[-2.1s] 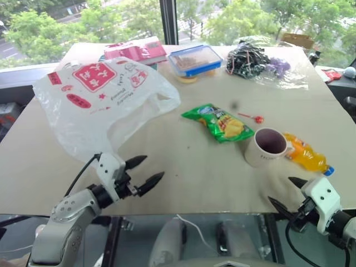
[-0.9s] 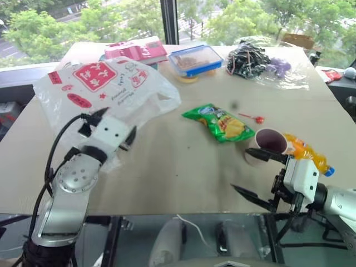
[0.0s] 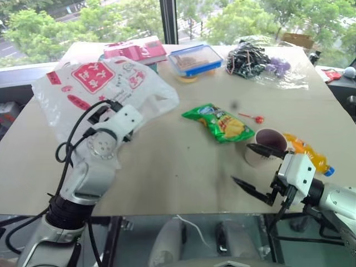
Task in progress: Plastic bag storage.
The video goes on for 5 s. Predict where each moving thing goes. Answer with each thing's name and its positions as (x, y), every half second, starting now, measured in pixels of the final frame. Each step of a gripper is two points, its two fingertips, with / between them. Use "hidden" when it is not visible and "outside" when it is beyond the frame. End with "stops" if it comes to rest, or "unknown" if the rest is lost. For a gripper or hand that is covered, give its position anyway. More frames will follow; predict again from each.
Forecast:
white plastic bag with red print: (100, 100) (99, 101) (98, 102) (98, 102) (103, 97) (118, 90) (121, 88) (125, 86) (121, 87) (118, 88) (119, 89)
beige mug: (266, 147) (266, 147) (266, 147) (266, 147) (266, 147) (266, 147) (266, 147) (266, 147) (263, 146) (260, 146) (257, 146)
orange soda bottle: (304, 155) (304, 155) (304, 155) (304, 155) (304, 155) (304, 155) hidden hidden hidden (298, 152) (298, 151)
left gripper: (109, 106)/(132, 122) (98, 116)/(123, 134) (95, 127)/(112, 141) (94, 131)/(103, 138) (102, 119)/(106, 122) (130, 91)/(131, 93) (120, 83)/(122, 85) (117, 78)/(118, 81) (120, 82)/(122, 84) (123, 85)/(124, 87) (124, 86)/(126, 88)
right gripper: (246, 145)/(231, 176) (246, 145)/(231, 177) (245, 145)/(231, 177) (245, 146)/(231, 177) (244, 145)/(230, 176) (243, 145)/(228, 174) (252, 131)/(236, 159) (273, 128)/(253, 152) (280, 138)/(265, 162) (285, 144)/(273, 168) (280, 139)/(267, 162)

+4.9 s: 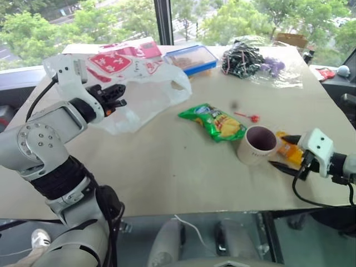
white plastic bag with red print: (118, 88) (120, 89) (119, 91) (118, 92) (117, 95) (124, 98) (125, 109) (116, 122) (113, 121) stops
beige mug: (258, 145) (255, 148) (225, 134) (196, 121) (165, 110) (147, 108) (139, 113) (128, 120) (119, 119) stops
green chip bag: (215, 122) (215, 122) (202, 115) (189, 108) (179, 108) (179, 107) (181, 106) (181, 104) (183, 106) (184, 107) (188, 105)
left gripper: (124, 85)/(126, 87) (125, 87)/(127, 90) (123, 92)/(125, 94) (121, 97)/(122, 99) (122, 107)/(123, 109) (116, 112)/(117, 113) (132, 129)/(133, 131) (141, 136)/(142, 137) (133, 123)/(134, 124) (129, 116)/(130, 118) (128, 114)/(130, 116)
right gripper: (281, 137)/(268, 161) (275, 146)/(265, 163) (244, 136)/(236, 149) (214, 125)/(208, 134) (182, 117)/(177, 124) (163, 117)/(159, 121) (152, 115)/(150, 119) (150, 123)/(146, 129) (155, 110)/(143, 126) (182, 114)/(170, 131) (193, 112)/(180, 123)

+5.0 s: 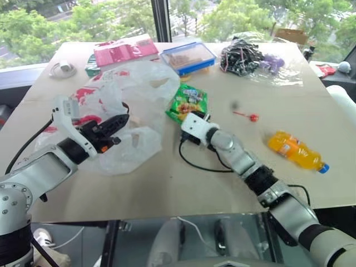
green chip bag: (188, 105) (204, 105) (185, 105) (176, 106) (166, 108) (157, 110) (159, 113) (160, 115) (151, 115) (146, 127) (139, 114)
left gripper: (128, 114)/(130, 116) (127, 109)/(128, 111) (130, 105)/(131, 107) (127, 103)/(128, 105) (125, 100)/(126, 102) (120, 99)/(121, 101) (118, 96)/(119, 97) (116, 93)/(117, 94) (130, 96)/(131, 97) (141, 104)/(142, 106) (144, 114)/(145, 116)
right gripper: (193, 112)/(180, 123) (212, 117)/(211, 121) (209, 120)/(207, 125) (195, 118)/(193, 123) (181, 117)/(179, 120) (166, 118)/(165, 120) (168, 120)/(167, 122) (171, 121)/(169, 124) (156, 121)/(155, 123) (159, 131)/(157, 133) (149, 110)/(149, 112)

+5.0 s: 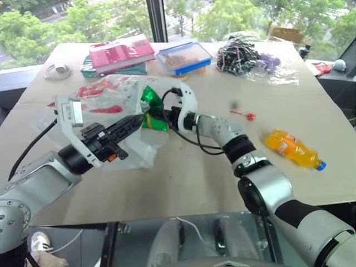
white plastic bag with red print: (117, 119) (116, 117) (119, 116) (120, 116) (122, 117) (122, 117) (122, 117) (122, 117) (120, 118) (121, 118) (124, 118)
green chip bag: (139, 114) (136, 112) (141, 125) (142, 125) (143, 126) (143, 126) (143, 126) (143, 126) (143, 126) (140, 129) (141, 132)
red lollipop: (246, 116) (245, 115) hidden hidden (246, 120) (244, 120) (244, 121) (245, 122) (209, 119) (152, 131) hidden
left gripper: (144, 114)/(145, 116) (150, 109)/(152, 111) (149, 103)/(150, 105) (150, 104)/(151, 106) (151, 106)/(152, 107) (151, 106)/(152, 108) (151, 107)/(152, 108) (151, 108)/(152, 110) (149, 109)/(150, 111) (142, 110)/(144, 112) (131, 109)/(132, 111)
right gripper: (149, 110)/(149, 112) (166, 89)/(161, 97) (213, 91)/(195, 113) (227, 97)/(214, 116) (241, 104)/(233, 118) (246, 108)/(237, 120) (250, 114)/(241, 127) (249, 123)/(245, 129) (215, 119)/(211, 127) (160, 128)/(156, 140) (126, 139)/(122, 150)

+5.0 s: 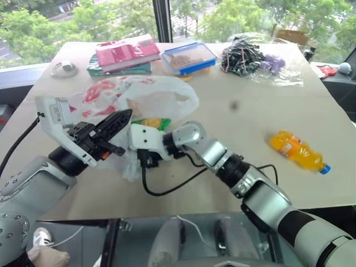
white plastic bag with red print: (124, 118) (125, 117) (127, 114) (133, 113) (130, 114) (123, 116) (117, 121) (118, 119) (119, 118) (123, 119) (130, 120)
green chip bag: (141, 132) (141, 132) (144, 131) (147, 131) (145, 131) (145, 131) (141, 136) (145, 137) (143, 137) (145, 137) (148, 137)
orange soda bottle: (300, 152) (300, 152) (300, 152) (300, 151) (300, 146) (219, 120) (149, 112) (144, 110) (140, 112) (143, 113) (149, 114)
left gripper: (131, 109)/(132, 111) (141, 106)/(142, 107) (156, 103)/(157, 105) (169, 102)/(170, 103) (166, 103)/(167, 105) (154, 97)/(155, 98) (158, 124)/(159, 126) (147, 113)/(149, 115) (145, 108)/(146, 110) (146, 116)/(149, 118) (148, 131)/(154, 134)
right gripper: (126, 139)/(122, 150) (165, 115)/(162, 145) (240, 112)/(225, 134) (319, 142)/(300, 156) (306, 137)/(290, 152) (224, 111)/(212, 131) (152, 103)/(145, 118) (153, 95)/(140, 117) (193, 90)/(179, 107) (200, 89)/(189, 100) (202, 89)/(198, 94)

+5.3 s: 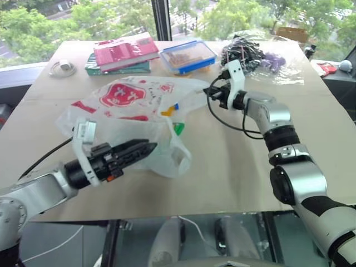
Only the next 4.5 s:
white plastic bag with red print: (133, 121) (133, 121) (135, 121) (135, 122) (151, 92) (191, 50) (224, 51) (229, 93) (219, 109) (202, 111)
beige mug: hidden hidden hidden hidden (176, 83) hidden hidden (259, 96) (260, 98) (246, 103)
green chip bag: (150, 137) (150, 137) (149, 138) (149, 139) (157, 121) (191, 80) (215, 69) (208, 105) (207, 117) hidden
orange soda bottle: (152, 115) (153, 115) (156, 116) (157, 117) (171, 110) (214, 81) (244, 75) (239, 106) (232, 116) hidden
left gripper: (149, 140)/(157, 144) (180, 155)/(188, 163) (182, 152)/(193, 160) (191, 150)/(206, 158) (139, 59)/(158, 65) (135, 0)/(151, 2) (179, 15)/(189, 18) (187, 61)/(199, 69) (163, 105)/(180, 119) (139, 99)/(159, 119)
right gripper: (204, 88)/(203, 91) (203, 86)/(202, 88) (205, 86)/(204, 88) (204, 85)/(203, 88) (224, 38)/(222, 40) outside outside (275, 67)/(272, 72) (281, 105)/(264, 122) (287, 132)/(265, 153)

